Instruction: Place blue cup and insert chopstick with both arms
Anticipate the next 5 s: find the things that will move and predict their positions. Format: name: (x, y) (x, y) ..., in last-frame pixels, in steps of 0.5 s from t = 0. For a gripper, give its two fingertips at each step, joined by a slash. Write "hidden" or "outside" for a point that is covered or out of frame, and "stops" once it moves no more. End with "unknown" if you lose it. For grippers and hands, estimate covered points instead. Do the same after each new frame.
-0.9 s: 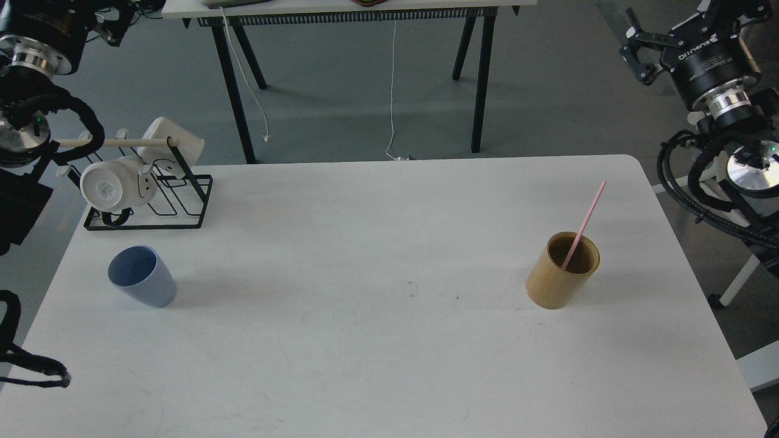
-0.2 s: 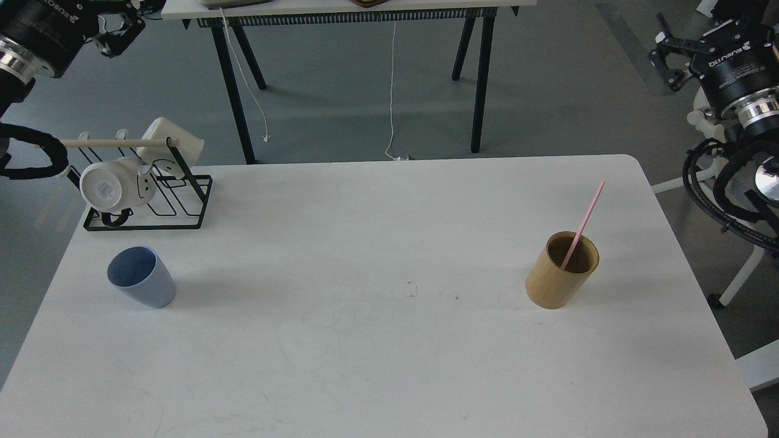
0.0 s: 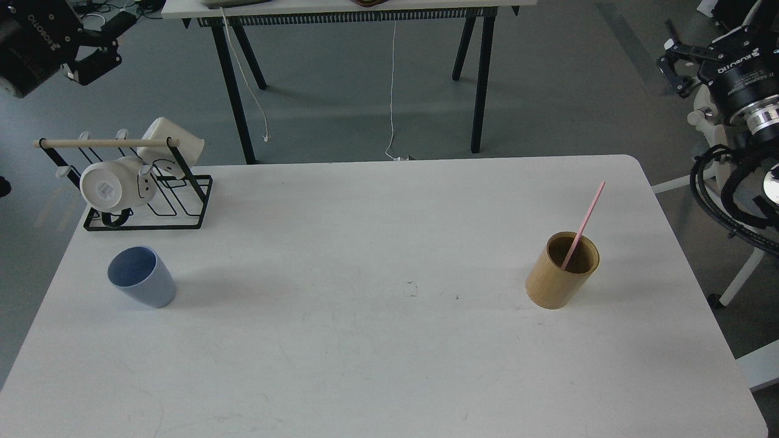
blue cup: (142, 276) (142, 276) (142, 276) (142, 276) (153, 277) (206, 270) (297, 284) (388, 298) (420, 297) stops
robot's left gripper: outside/(130, 21) (146, 102)/(117, 113) (109, 229)/(79, 226) (126, 248)/(99, 242) (125, 265)/(121, 264) (169, 216)/(168, 215) (331, 212)/(330, 210) (404, 275)/(403, 271) (421, 278)/(406, 251) (444, 184)/(409, 163) outside/(346, 41)
robot's right gripper: outside/(674, 18) outside/(674, 32) outside/(666, 41) (737, 4)/(666, 46) (739, 6)/(668, 48) outside/(672, 37) outside outside outside outside (727, 26)/(720, 79)

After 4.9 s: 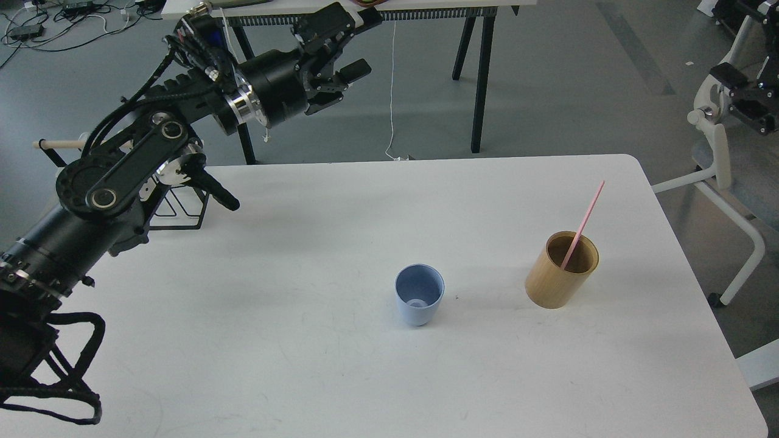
pink chopstick: (577, 238) (577, 238) (577, 238) (577, 238) (587, 215) (570, 109) (524, 133) (472, 198) (422, 261) (417, 268) (414, 270)
robot's left gripper: (371, 16)/(364, 65) outside/(227, 8) (139, 6)/(199, 43) (123, 9)/(184, 45) (113, 6)/(176, 41) (103, 4)/(167, 41) (103, 5)/(167, 41) (102, 5)/(166, 42) (106, 13)/(168, 49) (105, 13)/(167, 49) (120, 16)/(179, 54)
robot's right gripper: (743, 3)/(722, 63) (657, 141)/(695, 152) (585, 188)/(612, 191) (573, 207)/(579, 207) (581, 194)/(582, 194) (587, 48)/(587, 48) (405, 166)/(405, 166) (399, 216)/(400, 215) (405, 239)/(411, 236) (401, 242)/(417, 232) (455, 56)/(481, 84)

